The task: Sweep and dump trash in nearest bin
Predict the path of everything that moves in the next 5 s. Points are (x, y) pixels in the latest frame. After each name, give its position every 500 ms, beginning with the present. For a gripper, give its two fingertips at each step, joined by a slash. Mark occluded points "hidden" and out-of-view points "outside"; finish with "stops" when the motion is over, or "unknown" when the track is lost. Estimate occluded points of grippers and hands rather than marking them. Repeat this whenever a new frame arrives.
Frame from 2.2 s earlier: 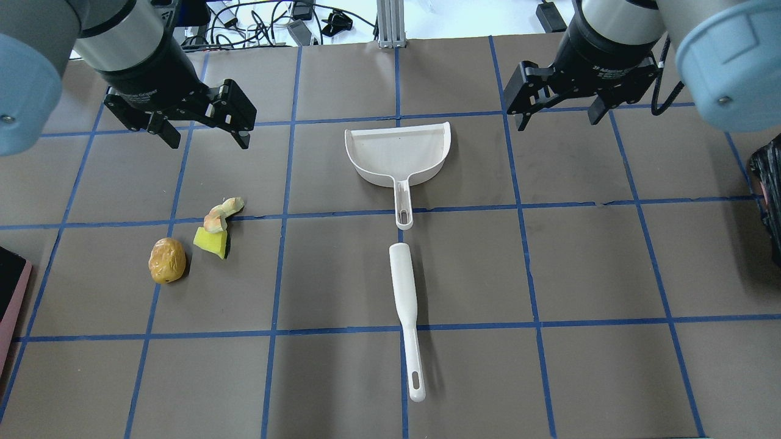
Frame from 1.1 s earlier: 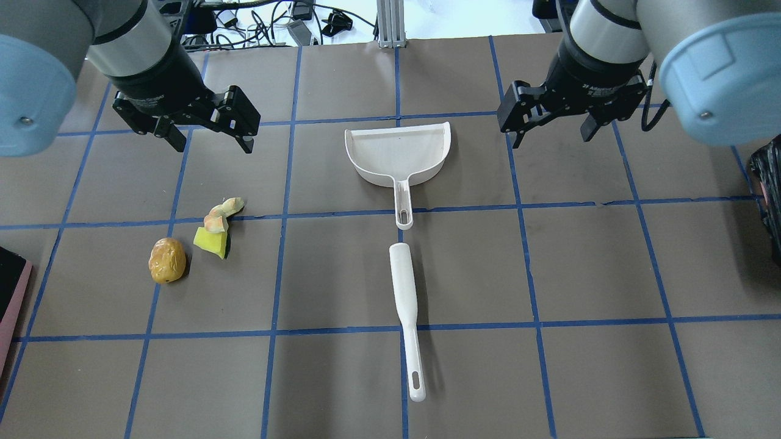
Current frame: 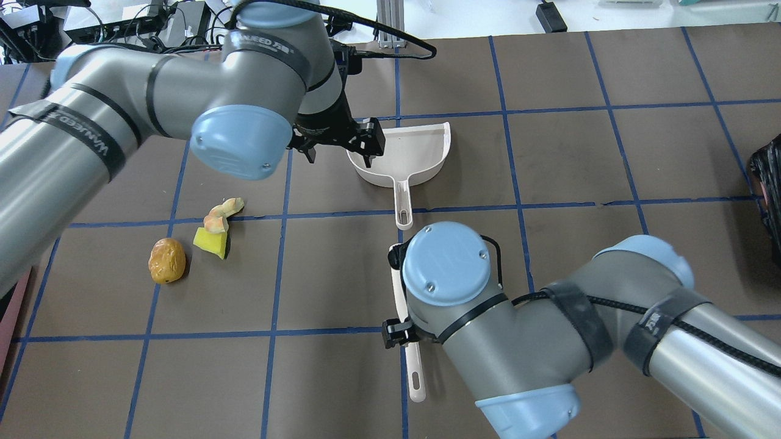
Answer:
white dustpan: (399, 161) (399, 161) (399, 161) (399, 161) (399, 161) (412, 160) (428, 155) (419, 130) (352, 111) (251, 125) (156, 160)
white hand brush: (406, 317) (406, 317) (406, 317) (405, 320) (404, 323) (416, 330) (436, 335) (447, 324) (440, 309) (436, 302) (418, 287)
robot's left gripper: (311, 159)/(363, 163) (353, 170)/(400, 175) (375, 189)/(419, 196) (383, 201)/(421, 208) (387, 207)/(425, 214) (395, 217)/(417, 221) (398, 216)/(414, 219) (383, 187)/(399, 191) (299, 158)/(314, 163) (176, 155)/(187, 164) (38, 183)/(42, 195)
robot's right gripper: (408, 336)/(461, 323) (389, 363)/(438, 350) (395, 369)/(433, 359) (402, 369)/(426, 362) (408, 368)/(422, 364) (420, 383)/(435, 380) (432, 389)/(449, 389) (435, 375)/(452, 378) (428, 359)/(444, 361) (423, 353)/(439, 356) (403, 339)/(419, 342)

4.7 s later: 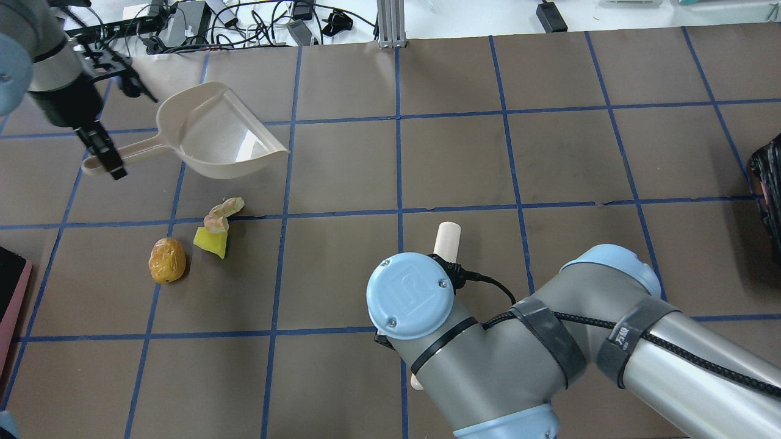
white dustpan: (207, 135) (123, 176) (81, 218) (77, 241) (84, 244) (90, 247) (98, 246) (105, 244) stops
white hand brush: (434, 301) (408, 278) (373, 258) (332, 252) (289, 258) (247, 265) (232, 271) (217, 277) (198, 275) (177, 266) (156, 258)
pale curved bread piece: (222, 213) (222, 213) (222, 213) hidden hidden hidden hidden hidden hidden hidden (160, 205)
robot's left gripper: (120, 165)/(129, 175) (1, 190)/(2, 204) outside outside outside (6, 232)/outside (13, 230)/(6, 244) (18, 233)/(12, 247) stops
robot's right gripper: (419, 350)/(435, 354) (392, 329)/(407, 333) (361, 304)/(376, 308) (299, 285)/(312, 291) (249, 284)/(260, 290) (229, 287)/(239, 293) (205, 303)/(216, 310) (193, 304)/(204, 311) (185, 304)/(196, 309) (170, 301)/(184, 303) (150, 299)/(164, 298)

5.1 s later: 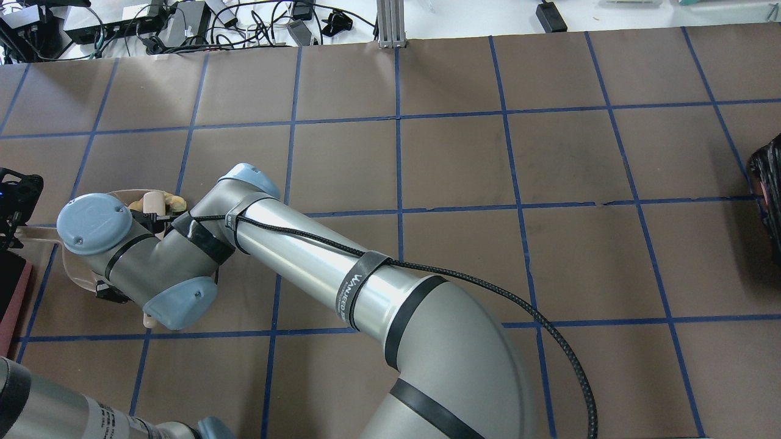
white dustpan: (109, 243) (109, 243) (109, 242) (111, 238) (112, 228) (57, 216) hidden hidden hidden hidden hidden
white hand brush: (151, 256) (140, 250) (144, 239) (190, 215) (274, 186) (371, 231) (388, 264) (397, 288) (397, 295) stops
orange-brown potato-like lump: hidden hidden hidden (129, 271) (128, 262) (76, 252) hidden hidden hidden hidden hidden
yellow sponge piece: hidden hidden hidden (121, 234) (121, 226) (68, 215) hidden hidden hidden hidden hidden
pale curved bread piece: (160, 205) (150, 210) (143, 213) hidden (139, 198) (89, 185) hidden hidden hidden hidden hidden
robot's left gripper: (21, 234)/(15, 248) (21, 234)/(16, 248) (22, 234)/(16, 248) (29, 231)/(24, 245) (23, 227)/(17, 241) outside outside outside outside outside outside
robot's right gripper: (148, 299)/(163, 297) (146, 294)/(161, 290) (134, 289)/(150, 286) (183, 256)/(198, 255) (283, 236)/(299, 237) (372, 282)/(386, 284) (393, 318)/(408, 319) (391, 334)/(406, 334) (393, 342)/(408, 342) stops

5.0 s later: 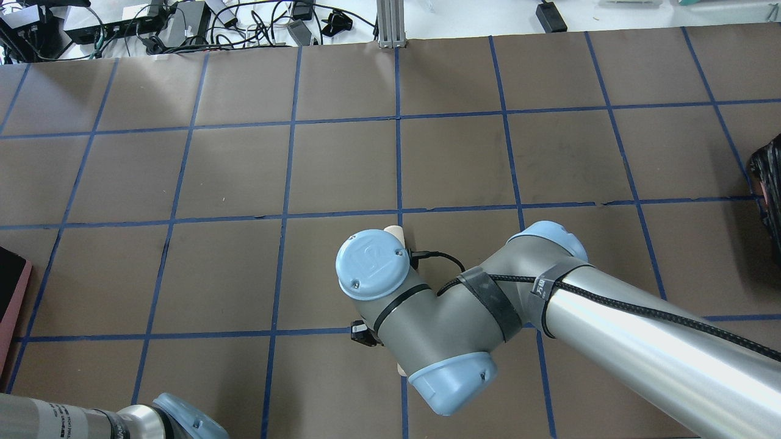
white dustpan: hidden hidden hidden hidden (22, 106) (87, 73) (178, 82) (273, 107) (369, 131) (390, 143) (401, 152)
robot's left gripper: outside outside outside outside outside outside (143, 138)/(162, 142) (280, 171)/(298, 171) (351, 194)/(368, 193) (380, 203)/(397, 201) (389, 211)/(406, 210)
robot's right gripper: (393, 343)/(411, 342) (382, 339)/(420, 336) (378, 319)/(420, 315) (370, 293)/(417, 287) (391, 259)/(451, 253) (473, 173)/(538, 171) (511, 133)/(580, 136) stops

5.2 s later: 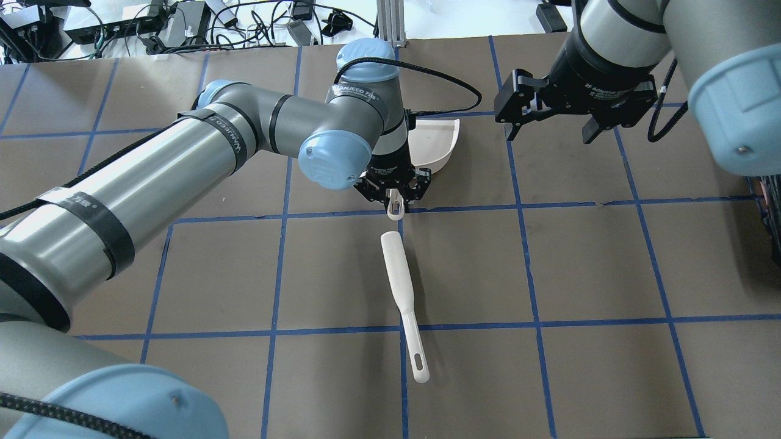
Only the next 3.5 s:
robot's left gripper: (390, 211)/(406, 211) (392, 215)/(408, 215) (383, 212)/(419, 210) (357, 197)/(406, 187) (300, 166)/(353, 156) (205, 137)/(265, 135) (147, 156)/(210, 158) (144, 171)/(208, 173)

